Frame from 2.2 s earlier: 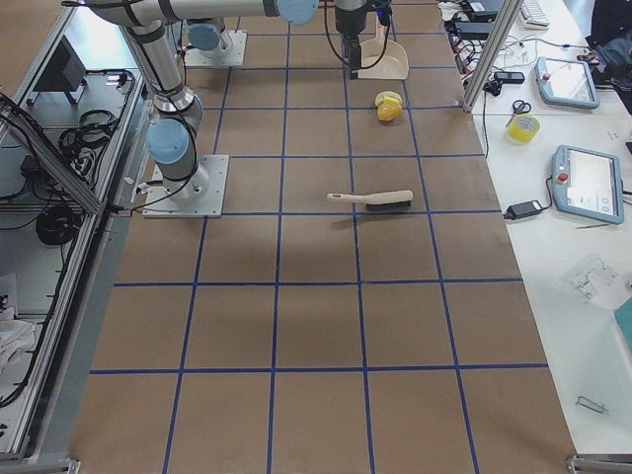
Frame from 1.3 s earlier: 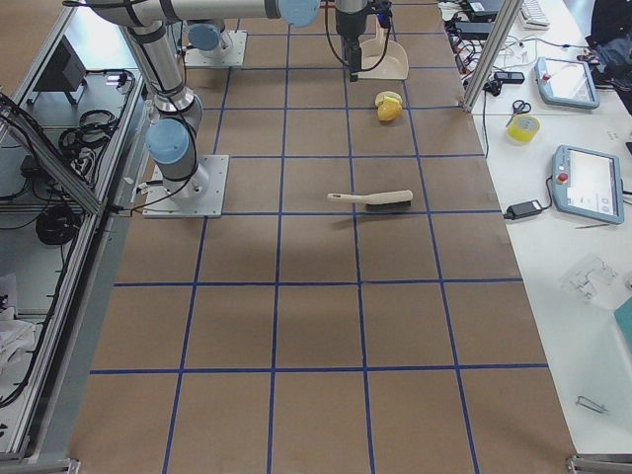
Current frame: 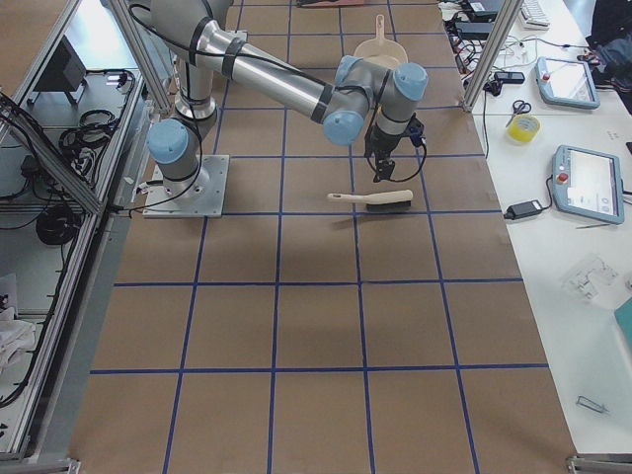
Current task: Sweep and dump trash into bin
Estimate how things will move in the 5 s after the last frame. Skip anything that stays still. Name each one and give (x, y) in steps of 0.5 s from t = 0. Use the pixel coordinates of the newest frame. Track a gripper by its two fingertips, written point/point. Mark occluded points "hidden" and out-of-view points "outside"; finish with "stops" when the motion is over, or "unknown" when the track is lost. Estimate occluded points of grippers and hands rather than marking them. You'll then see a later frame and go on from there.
cream hand brush with black bristles: (376, 199) (376, 199) (376, 198) (377, 192) (383, 168) (387, 147) (384, 134) (381, 121) (378, 111) (376, 103) (375, 100)
orange-yellow lump of trash: hidden (387, 113) (387, 113) (387, 113) (387, 113) (387, 112) (388, 109) (389, 107) (389, 102) (388, 95) (387, 91)
yellow sponge piece: hidden (392, 104) (392, 104) (392, 104) (392, 104) (392, 103) (392, 102) (392, 101) (392, 98) (392, 91) (391, 87)
pale curved bread piece: hidden (388, 97) (388, 97) (388, 97) (388, 97) (388, 97) (388, 97) (388, 97) (388, 94) (388, 88) (388, 84)
robot's left gripper: outside outside/(358, 6) (384, 7)/(367, 13) (391, 13)/(372, 14) (397, 21)/(377, 22) (395, 25)/(376, 26) (392, 31)/(375, 31) (388, 33)/(375, 32) (385, 33)/(377, 33) stops
robot's right gripper: (367, 157)/(376, 180) (347, 186)/(354, 208) (339, 193)/(346, 212) (341, 200)/(343, 207) (349, 179)/(351, 185) (353, 143)/(355, 148) (351, 125)/(352, 129) (350, 115)/(351, 119) (346, 109)/(346, 113) (346, 100)/(346, 104) (345, 95)/(345, 99)

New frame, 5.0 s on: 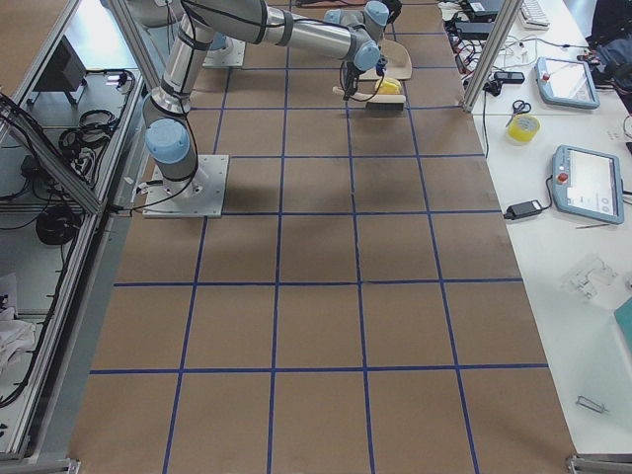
cream hand brush with black bristles: (375, 100) (376, 90) (377, 81) (377, 72) (378, 69) (380, 74) (383, 78) (394, 105) (402, 135) (396, 170) (393, 191)
beige dustpan: (384, 58) (383, 60) (382, 61) (382, 62) (382, 62) (383, 62) (383, 61) (381, 43) (378, 28) hidden hidden
orange-yellow lump of trash: (387, 91) (386, 82) (384, 73) (381, 66) (377, 62) (375, 63) (373, 65) hidden hidden hidden hidden
yellow sponge piece: (391, 87) (391, 79) (390, 71) (387, 64) (385, 60) (384, 64) (383, 67) hidden hidden hidden hidden
pale curved bread piece: (388, 84) (389, 76) (390, 68) (388, 62) (387, 59) (388, 61) (389, 63) hidden hidden hidden hidden
robot's left gripper: (383, 34)/(376, 34) (384, 36)/(377, 36) (384, 36)/(377, 35) (384, 36)/(377, 35) (384, 36)/(377, 36) (382, 37)/(376, 36) (383, 38)/(376, 37) (383, 34)/(376, 33) (375, 7)/(368, 7) outside outside
robot's right gripper: (345, 95)/(345, 99) (346, 88)/(346, 93) (348, 79)/(348, 84) (348, 71)/(348, 76) (348, 64)/(348, 69) (347, 66)/(347, 70) (352, 75)/(352, 79) (366, 92)/(366, 97) (368, 128)/(368, 133) (360, 164)/(361, 170) (356, 192)/(357, 199)

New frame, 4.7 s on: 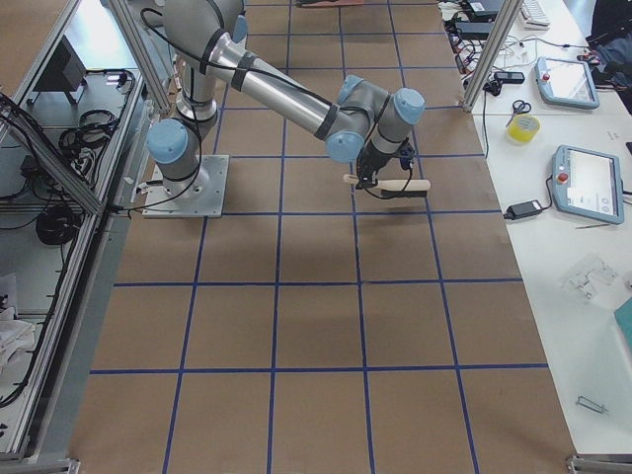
cream hand brush with black bristles: (394, 186) (392, 196) (390, 198) (388, 198) (387, 199) (385, 199) stops
robot's right gripper: (357, 180)/(358, 187) (356, 194)/(357, 201) (354, 194)/(355, 200) (353, 194)/(354, 200) (351, 194)/(352, 201) (351, 195)/(351, 203) (351, 194)/(352, 206) (354, 192)/(355, 205) (364, 169)/(367, 190) (366, 125)/(369, 147) (369, 78)/(370, 98)

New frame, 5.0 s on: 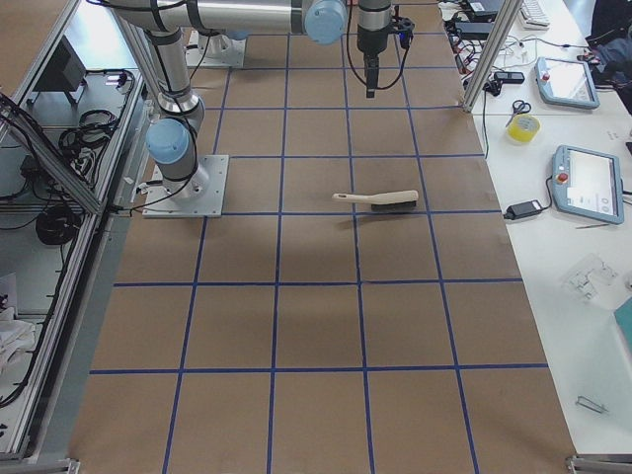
beige dustpan: hidden hidden hidden hidden hidden hidden (392, 28) (388, 38) (382, 52) stops
robot's left gripper: outside outside outside outside outside outside outside (391, 15)/(384, 14) (389, 26)/(382, 25) stops
robot's right gripper: (369, 78)/(370, 98) (364, 61)/(365, 80) (362, 54)/(364, 74) (356, 51)/(359, 71) (351, 52)/(354, 72) (346, 52)/(349, 72) stops

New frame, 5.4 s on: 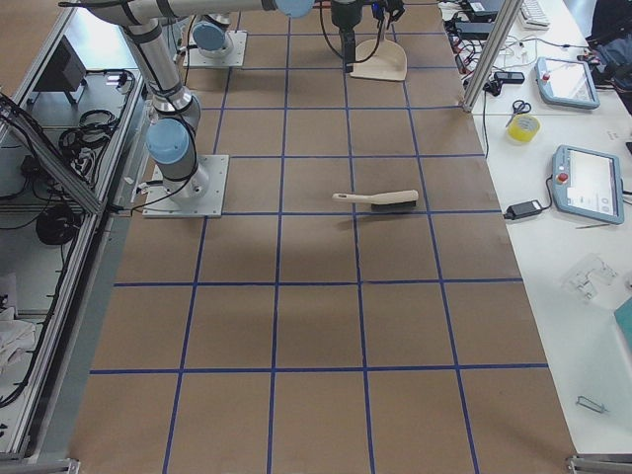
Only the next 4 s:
robot's left gripper: (387, 31)/(379, 30) (392, 25)/(378, 25) (392, 16)/(376, 19) outside/(362, 2) outside outside outside stops

